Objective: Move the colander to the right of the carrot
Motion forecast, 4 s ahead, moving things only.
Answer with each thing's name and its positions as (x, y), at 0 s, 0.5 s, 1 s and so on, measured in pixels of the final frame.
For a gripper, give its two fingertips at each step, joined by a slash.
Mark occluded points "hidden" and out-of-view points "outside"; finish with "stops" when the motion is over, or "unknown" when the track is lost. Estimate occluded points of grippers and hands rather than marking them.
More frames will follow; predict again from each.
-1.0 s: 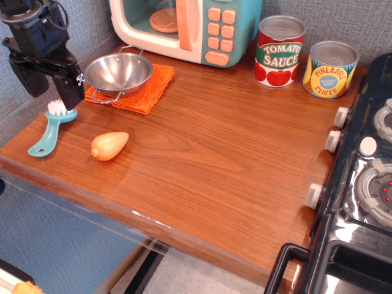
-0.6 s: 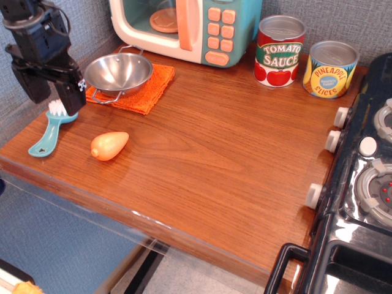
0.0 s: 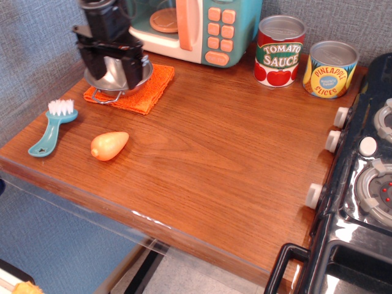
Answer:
steel colander with two handles: (118, 74) (118, 74) (116, 77) (122, 94) (128, 112) (139, 131) (168, 157) (170, 165) (171, 171)
black robot gripper: (100, 77)/(135, 86) (114, 85)/(146, 97) (129, 89)/(146, 100) (135, 104)/(149, 116) (141, 120)/(151, 133) (149, 138)/(157, 152) (170, 169)/(177, 183) (170, 181)/(176, 196) (160, 176)/(170, 211)

